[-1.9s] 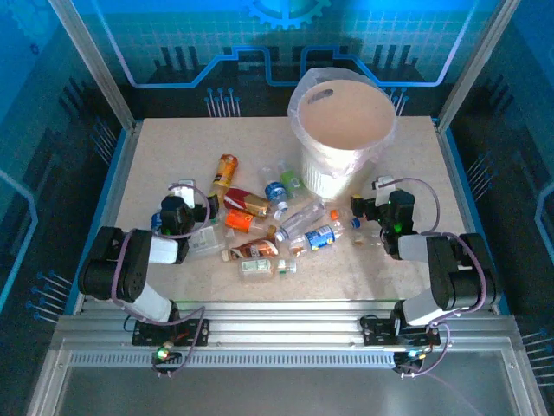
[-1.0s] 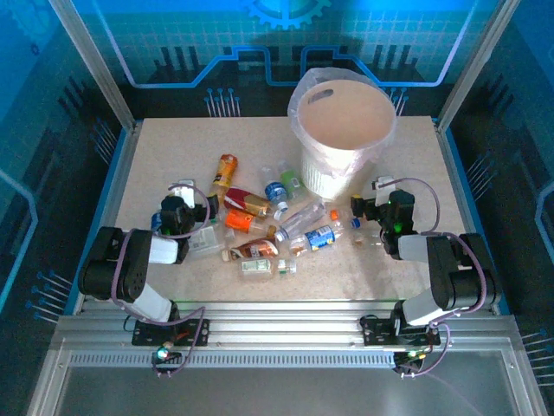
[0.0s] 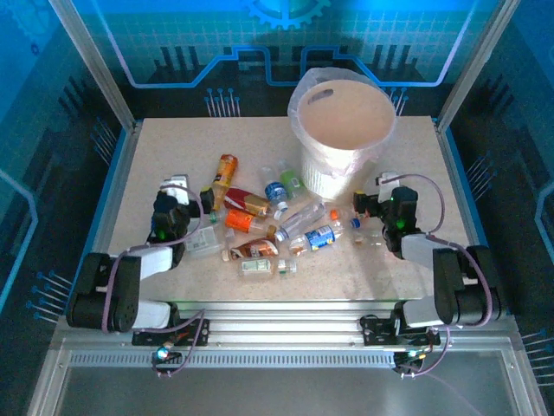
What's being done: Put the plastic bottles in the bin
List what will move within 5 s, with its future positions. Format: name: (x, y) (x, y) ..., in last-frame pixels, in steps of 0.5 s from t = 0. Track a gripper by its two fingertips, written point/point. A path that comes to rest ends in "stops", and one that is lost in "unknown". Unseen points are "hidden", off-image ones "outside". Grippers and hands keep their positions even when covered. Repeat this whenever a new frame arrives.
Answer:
robot's left gripper: (176, 187)/(205, 187) (165, 178)/(196, 174) (141, 194)/(172, 179) (141, 231)/(169, 213) (145, 236)/(172, 217) (147, 236)/(174, 218) (149, 238)/(176, 220) (145, 245)/(170, 226) (145, 251)/(170, 231) (141, 254)/(163, 233) (142, 255)/(162, 232)
robot's right gripper: (360, 191)/(390, 187) (371, 188)/(403, 187) (379, 196)/(412, 199) (385, 202)/(418, 207) stops

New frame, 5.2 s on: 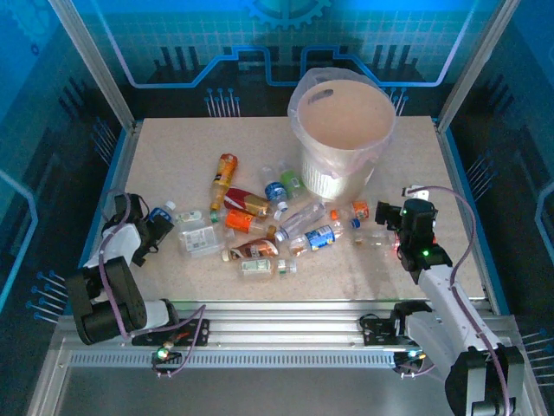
clear water bottle with blue label: (155, 224) (156, 224) (157, 224) (155, 224) (152, 222) (148, 218) (142, 200) (160, 157) (241, 116) (309, 109) (321, 119)
robot's left gripper: (145, 254)/(164, 230) (133, 234)/(155, 209) (127, 210)/(159, 205) (135, 222)/(165, 224) (137, 225)/(166, 227) (145, 222)/(160, 222) (136, 204)/(153, 204) (143, 161)/(161, 159) (242, 100)/(258, 104) (321, 106)/(333, 119) (332, 111)/(341, 127)
robot's right gripper: (387, 203)/(420, 208) (385, 204)/(418, 208) (389, 200)/(423, 206) (389, 201)/(423, 208) (392, 200)/(425, 207) (393, 202)/(426, 209) (393, 202)/(426, 210) (395, 201)/(429, 209) (403, 199)/(438, 210) (389, 134)/(424, 133) (336, 96)/(358, 85)

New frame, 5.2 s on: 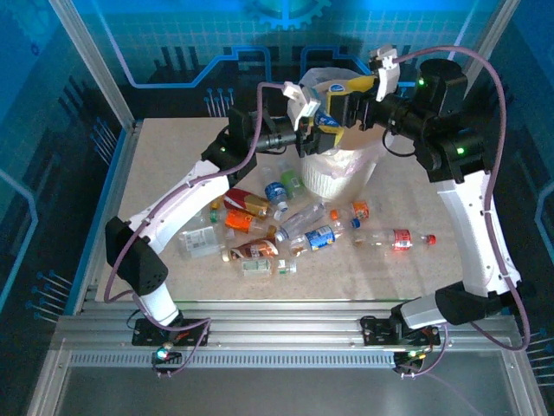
clear water bottle with blue label: (326, 123) (331, 124) (341, 97) (333, 104) (333, 128) hidden hidden hidden hidden hidden hidden
robot's left gripper: (334, 113)/(342, 129) (337, 117)/(345, 134) (300, 114)/(322, 144) (239, 121)/(274, 134) (223, 139)/(259, 143) (219, 147)/(254, 149) (210, 163)/(244, 163) (203, 173)/(237, 172) (204, 172)/(238, 171) (209, 173)/(242, 173) (213, 175)/(246, 175)
robot's right gripper: (328, 96)/(347, 86) (325, 98)/(332, 93) (336, 73)/(346, 68) (319, 78)/(328, 74) (324, 109)/(332, 108) (322, 132)/(330, 131) (319, 126)/(342, 121) (344, 102)/(380, 102) (401, 193)/(435, 211) (381, 239)/(408, 261) (385, 229)/(407, 253)

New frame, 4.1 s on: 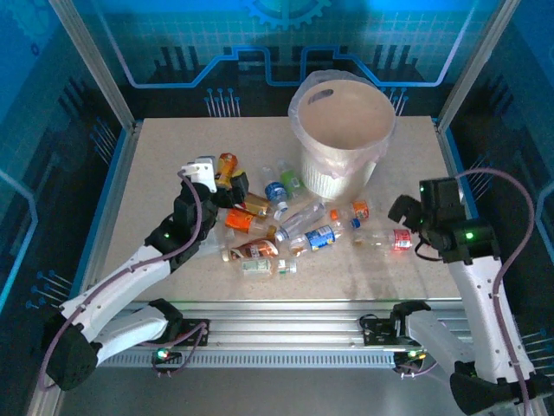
clear bottle with red label and cap: (393, 239) (393, 239) (393, 239) (393, 240) (396, 244) (402, 240) (424, 212) (432, 155) (398, 84) (348, 62) (338, 94)
robot's left gripper: (205, 172)/(239, 171) (210, 173)/(243, 174) (214, 175)/(247, 176) (217, 176)/(249, 177) (217, 176)/(249, 177) (217, 176)/(250, 177) (216, 176)/(249, 177) (215, 176)/(247, 175) (214, 177)/(245, 175) stops
robot's right gripper: (401, 209)/(435, 228) (380, 236)/(406, 259) (386, 227)/(407, 251) (387, 230)/(406, 254) (389, 233)/(403, 251) (397, 230)/(409, 243) (423, 197)/(439, 209) (433, 149)/(455, 157) (388, 79)/(412, 79) (332, 57)/(352, 51) (327, 96)/(344, 90)

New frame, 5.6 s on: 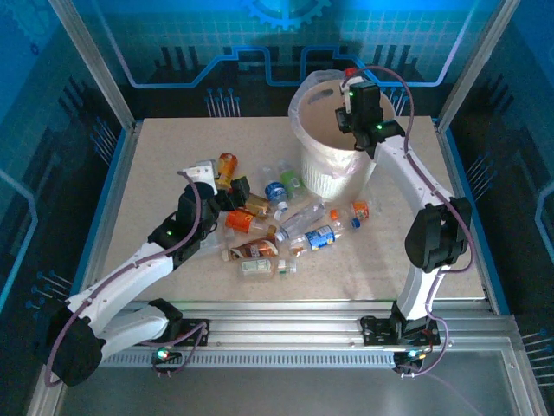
clear bottle with red label and cap: (350, 108) (344, 133) (333, 144) stops
bottle with yellow-orange label: (222, 180) (222, 180) (222, 180) (222, 180) (222, 180) (222, 180) (222, 180) (222, 179) (218, 161) (212, 121) (246, 101)
robot's left gripper: (209, 181)/(240, 177) (204, 185)/(236, 181) (199, 191)/(230, 185) (195, 180)/(225, 172) (203, 167)/(231, 162) (210, 166)/(236, 163) (215, 171)/(238, 170) (217, 172)/(234, 171) (214, 151)/(227, 151) (204, 105)/(218, 104) (235, 80)/(249, 80)
robot's right gripper: (345, 113)/(361, 109) (339, 128)/(361, 122) (337, 115)/(369, 107) (341, 100)/(378, 95) (371, 140)/(411, 144) (384, 187)/(422, 192) (386, 196)/(423, 203) (385, 198)/(422, 205) (387, 199)/(423, 208) (392, 204)/(428, 215) (402, 210)/(436, 225)

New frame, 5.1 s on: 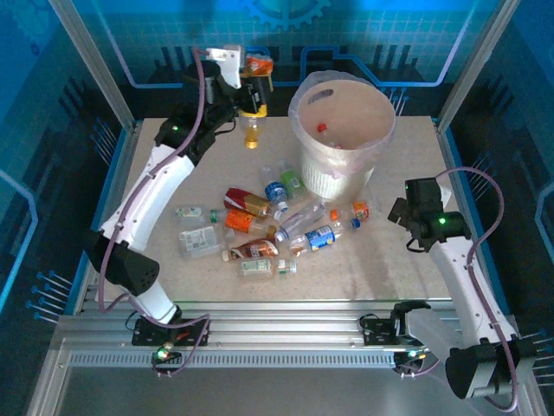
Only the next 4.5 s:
bottle with yellow-orange label: (255, 99) (308, 84) (342, 97) (354, 117) (355, 129) (359, 144) (364, 144) stops
robot's left gripper: (250, 77)/(265, 78) (307, 56)/(319, 58) (346, 72)/(356, 74) (354, 102)/(363, 104) (351, 105)/(366, 109) (347, 104)/(370, 111) (344, 94)/(368, 101) (314, 71)/(344, 82) (259, 125)/(291, 133) (215, 182)/(246, 181)
robot's right gripper: (403, 212)/(436, 227) (402, 212)/(434, 229) (400, 214)/(432, 231) (401, 214)/(432, 231) (402, 213)/(433, 231) (402, 214)/(433, 232) (399, 217)/(430, 234) (393, 216)/(423, 233) (367, 227)/(400, 238) (345, 246)/(379, 252)

